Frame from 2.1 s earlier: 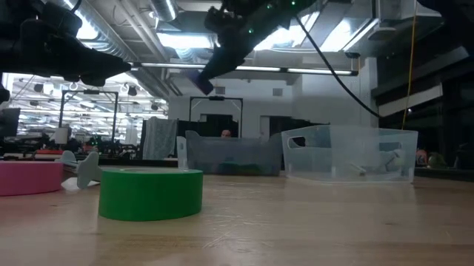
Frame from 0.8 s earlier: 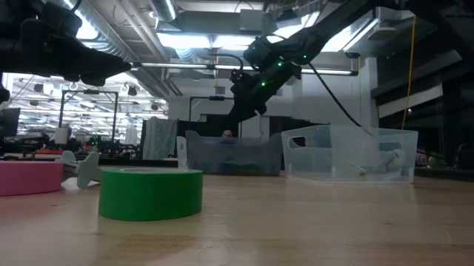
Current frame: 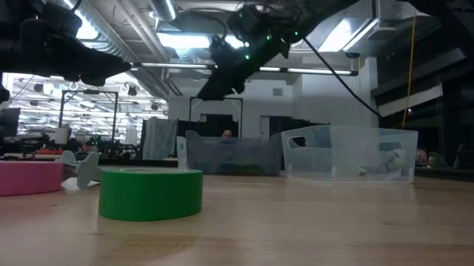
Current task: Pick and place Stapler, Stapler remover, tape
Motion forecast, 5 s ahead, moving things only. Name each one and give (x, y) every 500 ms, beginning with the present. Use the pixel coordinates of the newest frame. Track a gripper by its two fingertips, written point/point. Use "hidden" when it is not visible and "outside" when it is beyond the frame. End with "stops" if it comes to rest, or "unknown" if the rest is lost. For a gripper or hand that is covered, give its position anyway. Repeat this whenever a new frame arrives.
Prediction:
green tape roll: (151, 194) (151, 194) (151, 194) (151, 194) (151, 194) (151, 194) (151, 194) (152, 194) (158, 191) (170, 181) (178, 145)
robot's right gripper: (195, 92)/(199, 95) (168, 59)/(168, 67) (189, 53)/(181, 65) (233, 75)/(216, 88) (250, 113)/(222, 118) (226, 103)/(192, 90) (179, 87)/(152, 78) (171, 159)/(144, 149) (183, 180)/(169, 174) (190, 182)/(183, 180) (185, 112)/(179, 113)

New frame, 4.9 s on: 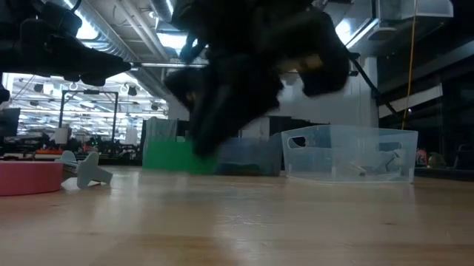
green tape roll: (180, 157) (168, 105) (156, 84) (160, 75) (173, 81) (200, 103) (226, 123) (227, 143) (228, 153) (229, 156) (230, 159)
robot's right gripper: (191, 136)/(186, 136) (175, 92)/(171, 93) (155, 62)/(153, 63) (159, 61)/(158, 61) (173, 73)/(173, 74) (191, 93)/(192, 93) (217, 114)/(219, 115) (223, 135)/(225, 136) (222, 135)/(227, 137) (221, 117)/(226, 120) (201, 105)/(203, 109)

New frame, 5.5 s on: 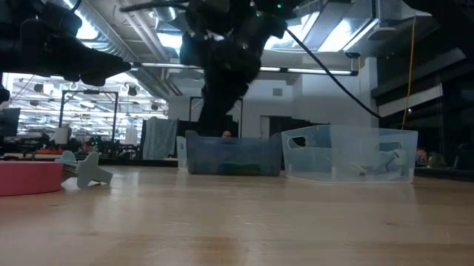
clear plastic bin: (349, 154) (349, 154) (359, 154) (375, 155) stops
robot's right gripper: (196, 124)/(195, 128) (212, 174)/(208, 175) (282, 136)/(272, 139) (330, 105)/(315, 110) (346, 61)/(330, 69) (371, 49)/(352, 58) (380, 35)/(361, 45) (386, 59)/(367, 64) (363, 99)/(358, 100) (340, 99)/(346, 108) (395, 123)/(412, 124)

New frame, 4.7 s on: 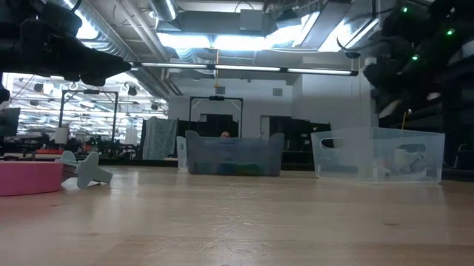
clear plastic bin: (378, 155) (378, 155) (344, 153) (301, 151) (258, 149) (250, 149) stops
robot's right gripper: (371, 111)/(385, 114) (397, 135)/(414, 135) (377, 155)/(392, 156) (323, 145)/(332, 156) (292, 88)/(289, 103) (359, 35)/(339, 48) (392, 44)/(368, 56) (392, 43)/(371, 53) (389, 51)/(372, 59) stops

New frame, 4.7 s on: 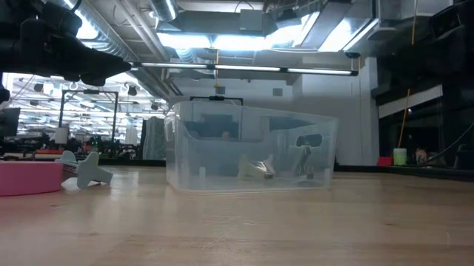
robot's left gripper: (128, 66)/(121, 62) (128, 66)/(120, 61) (128, 65)/(121, 60) (130, 60)/(125, 48) (129, 50)/(123, 37) (144, 54)/(138, 42) (115, 88)/(111, 77) (44, 122)/(33, 117) (35, 141)/(18, 141) (29, 155)/(11, 158) (45, 173)/(25, 177)

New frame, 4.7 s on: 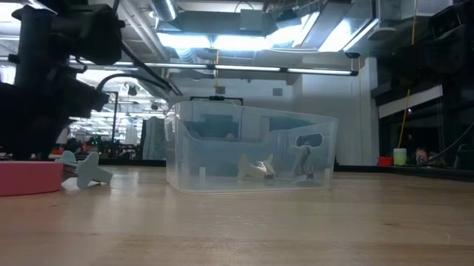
black staple remover: hidden hidden (113, 154) (158, 117) (202, 79) (234, 74) (242, 104) (245, 131) (247, 168) stops
robot's left gripper: (39, 162)/(21, 165) (47, 173)/(30, 177) (124, 157)/(122, 158) (197, 123)/(197, 123) (239, 53)/(239, 51) (242, 84)/(242, 82) (251, 95)/(251, 93) (256, 87)/(257, 83) (267, 50)/(267, 41) (216, 6)/outside (161, 25)/outside

